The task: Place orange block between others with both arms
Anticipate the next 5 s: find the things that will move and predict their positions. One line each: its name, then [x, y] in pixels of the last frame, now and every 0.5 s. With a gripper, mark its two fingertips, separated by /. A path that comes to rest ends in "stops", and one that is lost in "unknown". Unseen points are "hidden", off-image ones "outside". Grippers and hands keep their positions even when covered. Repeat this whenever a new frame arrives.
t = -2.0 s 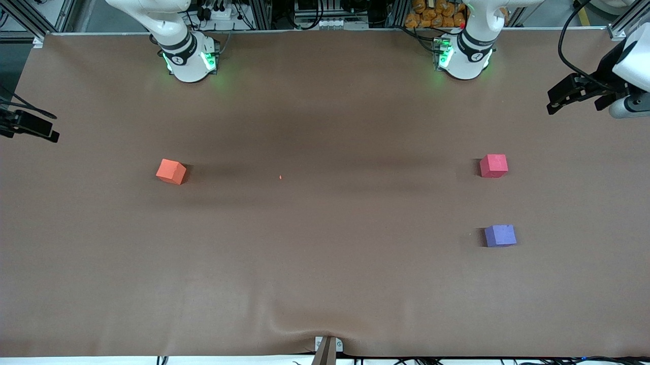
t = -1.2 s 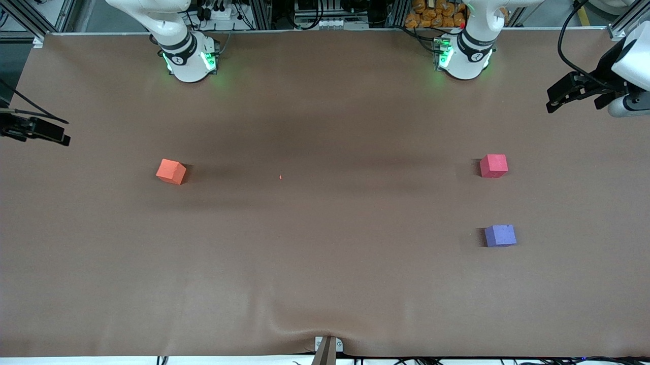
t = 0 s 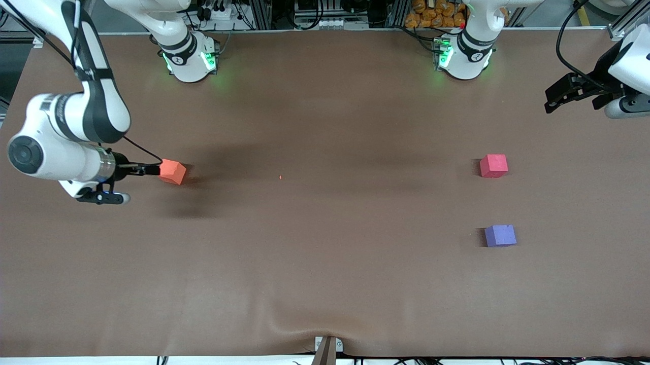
orange block: [172, 171] [172, 171] [172, 171] [171, 173] [185, 177] [234, 183] [291, 186] [318, 187] stops
robot's left gripper: [548, 110]/[592, 106] [548, 110]/[592, 106] [548, 110]/[591, 106] [548, 110]/[591, 106] [548, 110]/[591, 106] [548, 110]/[592, 106] [548, 111]/[591, 106] [548, 112]/[591, 107] [546, 113]/[589, 108] [545, 114]/[588, 109] [528, 117]/[570, 115]
robot's right gripper: [130, 170]/[157, 172] [151, 174]/[176, 175] [155, 168]/[180, 170] [161, 169]/[179, 169] [165, 174]/[178, 173] [225, 178]/[239, 175] [290, 184]/[305, 181] [314, 185]/[328, 183] [315, 183]/[329, 182] [299, 188]/[326, 187] [192, 203]/[224, 207]

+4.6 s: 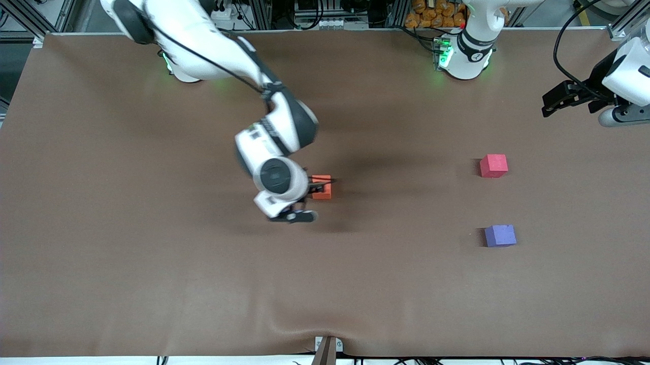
orange block: [321, 187] [321, 187] [321, 187] [321, 187] [321, 187] [321, 187] [321, 187] [321, 187] [321, 187] hidden [440, 193]
robot's left gripper: [545, 114]/[588, 109] [514, 123]/[556, 122] [430, 139]/[468, 141] [350, 152]/[384, 151] [317, 163]/[348, 162] [308, 170]/[336, 169] [308, 177]/[335, 176] [313, 188]/[338, 187] [318, 189]/[333, 189] [346, 198]/[363, 195] [431, 199]/[449, 197]
robot's right gripper: [286, 190]/[314, 190] [168, 205]/[201, 208] [107, 182]/[142, 185] [84, 156]/[123, 156] [60, 137]/[99, 138] [53, 129]/[90, 132] [47, 129]/[85, 132] [45, 128]/[84, 131] [48, 128]/[87, 131] stops

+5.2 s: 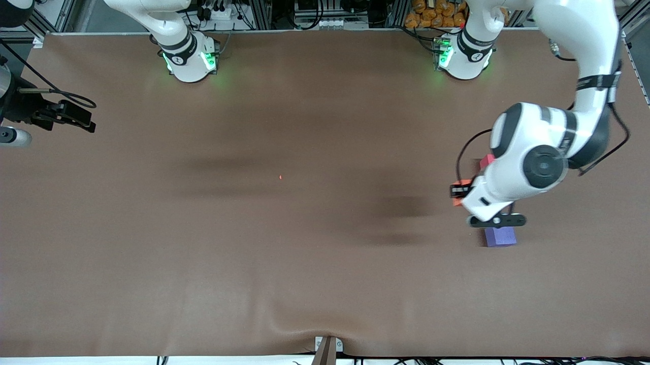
orange block: [465, 193] [508, 196] [503, 201] [497, 206] stops
robot's left gripper: [455, 196]/[474, 195] [501, 198]/[519, 198] [498, 203]/[514, 204] [491, 207]/[506, 208] [490, 207]/[505, 208] [488, 204]/[503, 205] [488, 204]/[503, 205] [488, 204]/[504, 205] [495, 210]/[523, 211] [534, 199]/[570, 200] [569, 166]/[613, 167]

